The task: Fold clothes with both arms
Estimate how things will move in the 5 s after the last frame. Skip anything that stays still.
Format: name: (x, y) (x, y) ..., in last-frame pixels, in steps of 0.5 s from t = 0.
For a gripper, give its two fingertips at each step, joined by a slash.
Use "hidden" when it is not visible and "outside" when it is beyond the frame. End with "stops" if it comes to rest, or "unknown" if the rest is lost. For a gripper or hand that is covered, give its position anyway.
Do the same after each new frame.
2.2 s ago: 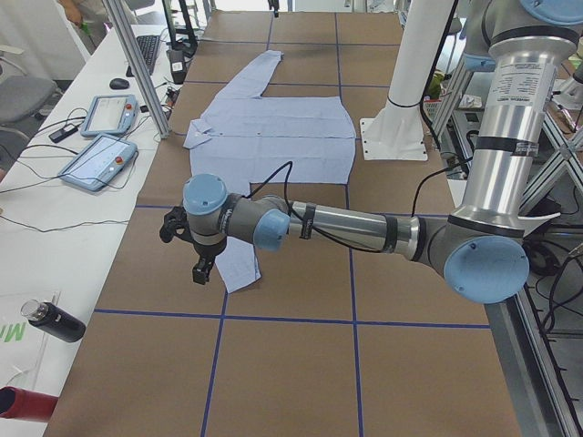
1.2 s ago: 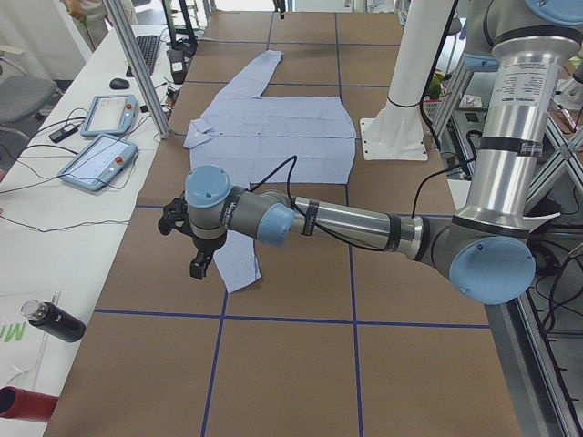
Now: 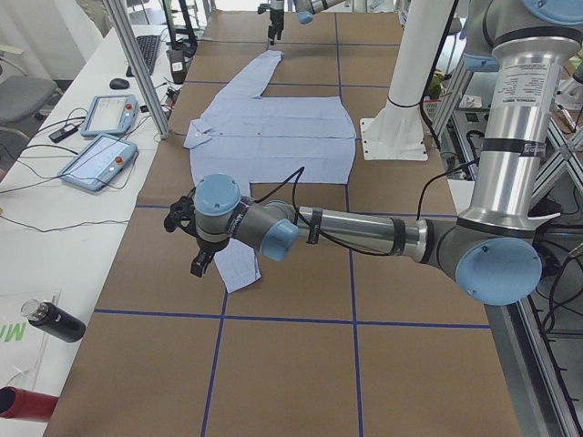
robot's left gripper: (203, 270)/(220, 242) (203, 271)/(220, 243) (203, 270)/(220, 243) (203, 270)/(220, 242) (203, 268)/(220, 240) (204, 260)/(221, 233) (206, 255)/(223, 228) (206, 254)/(223, 227) (206, 254)/(223, 227) stops
robot's right gripper: (273, 47)/(279, 42) (275, 56)/(281, 52) (276, 57)/(283, 52) (277, 57)/(283, 53) (279, 56)/(280, 55) (272, 51)/(272, 51) (254, 57)/(254, 57) (242, 84)/(242, 84) (233, 105)/(233, 105) (233, 114)/(233, 114) (232, 118)/(233, 116)

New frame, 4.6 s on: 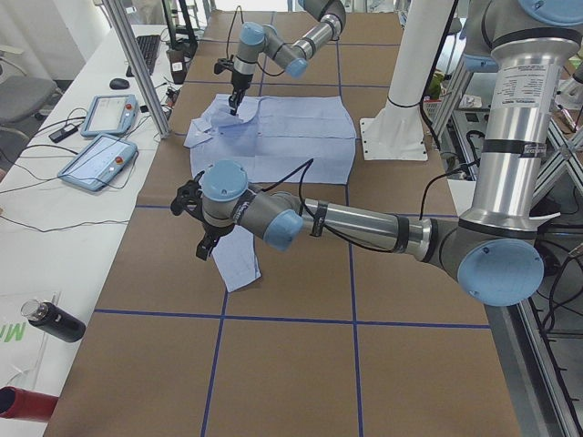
robot's left gripper: (207, 253)/(224, 226) (209, 249)/(227, 224) (211, 243)/(228, 219) (214, 264)/(226, 239) (219, 280)/(228, 257) (234, 288)/(235, 266) (244, 286)/(243, 265) (251, 283)/(250, 265) (251, 275)/(251, 271) (246, 236)/(246, 235) (216, 162)/(216, 162)
robot's right gripper: (233, 115)/(233, 115) (231, 119)/(234, 115) (225, 113)/(237, 108) (232, 101)/(245, 96) (233, 87)/(246, 83) (232, 85)/(246, 82) (232, 85)/(245, 82) (232, 85)/(245, 81) (232, 85)/(245, 82) (232, 85)/(245, 81) (232, 73)/(243, 68)

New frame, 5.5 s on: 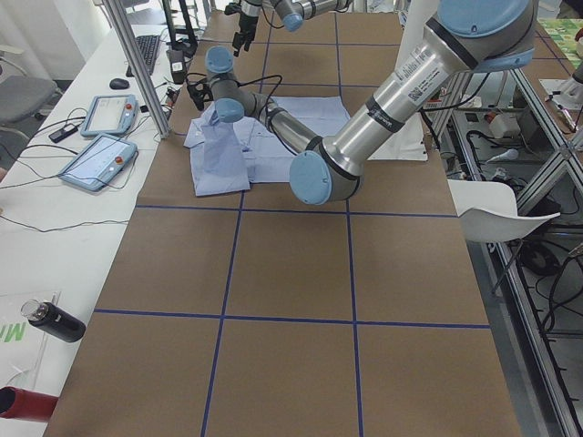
robot's left gripper: (220, 111)/(220, 110) (234, 89)/(234, 88) (241, 87)/(240, 87) (248, 91)/(240, 78) (255, 81)/(246, 60) (261, 87)/(252, 65) (260, 93)/(250, 71) (252, 112)/(245, 90) (243, 142)/(239, 119) (242, 150)/(238, 127) (242, 153)/(237, 130)
robot's right gripper: (236, 57)/(245, 52) (240, 48)/(249, 42) (241, 45)/(250, 39) (242, 44)/(250, 39) (248, 53)/(258, 49) (268, 71)/(278, 67) (275, 80)/(285, 76) (253, 92)/(264, 88) (235, 105)/(245, 102) (231, 113)/(240, 109) (231, 115)/(239, 111)

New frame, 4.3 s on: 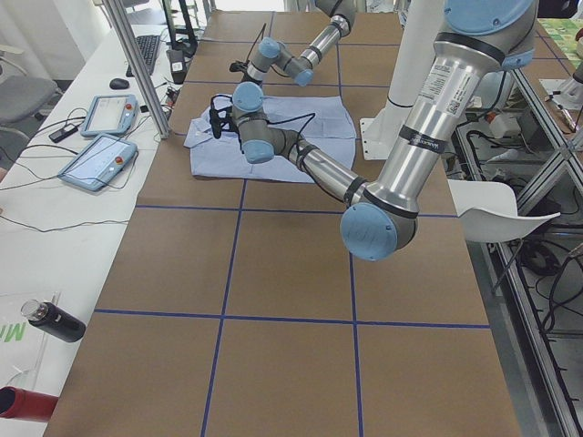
robot's right gripper: (231, 111)/(241, 108) (231, 115)/(240, 110) (231, 117)/(238, 112) (231, 118)/(237, 113) (233, 117)/(235, 116) (233, 115)/(233, 115) (230, 103)/(230, 103) (236, 98)/(236, 98) (240, 97)/(242, 95) (254, 86)/(260, 82) (275, 79)/(285, 77)

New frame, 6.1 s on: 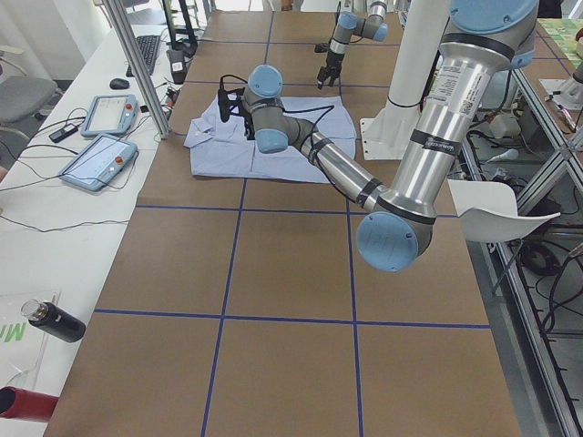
robot's left gripper: (246, 135)/(243, 109) (248, 134)/(245, 108) (248, 135)/(245, 109) (248, 135)/(245, 109) (248, 136)/(245, 110) (247, 137)/(244, 111) (247, 136)/(244, 110) (259, 142)/(256, 117) (305, 162)/(298, 140) (329, 170)/(321, 151) (334, 178)/(327, 161)
robot's right gripper: (319, 89)/(329, 87) (334, 96)/(343, 93) (335, 101)/(343, 98) (335, 101)/(342, 98) (336, 100)/(340, 99) (336, 100)/(339, 98) (338, 99)/(338, 99) (338, 97)/(338, 97) stops

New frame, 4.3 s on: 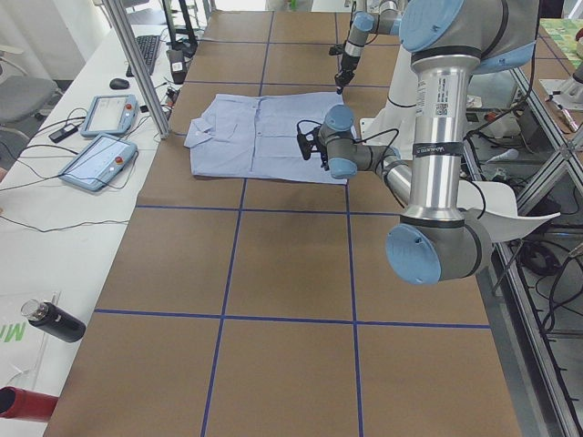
robot's left gripper: (323, 166)/(315, 146) (332, 175)/(324, 157) (339, 178)/(332, 164) (345, 182)/(338, 169) (347, 187)/(340, 174) (347, 186)/(341, 176) (344, 178)/(344, 178) (349, 165)/(349, 165) (354, 153)/(354, 153) (338, 147)/(338, 147) (309, 146)/(309, 145)
robot's right gripper: (338, 94)/(338, 94) (337, 94)/(337, 94) (337, 94)/(337, 94) (336, 94)/(337, 94) (337, 94)/(337, 94) (336, 94)/(337, 94) (336, 94)/(337, 94) (335, 92)/(335, 92) (336, 85)/(336, 85) (321, 76)/(321, 76) (306, 65)/(307, 65)

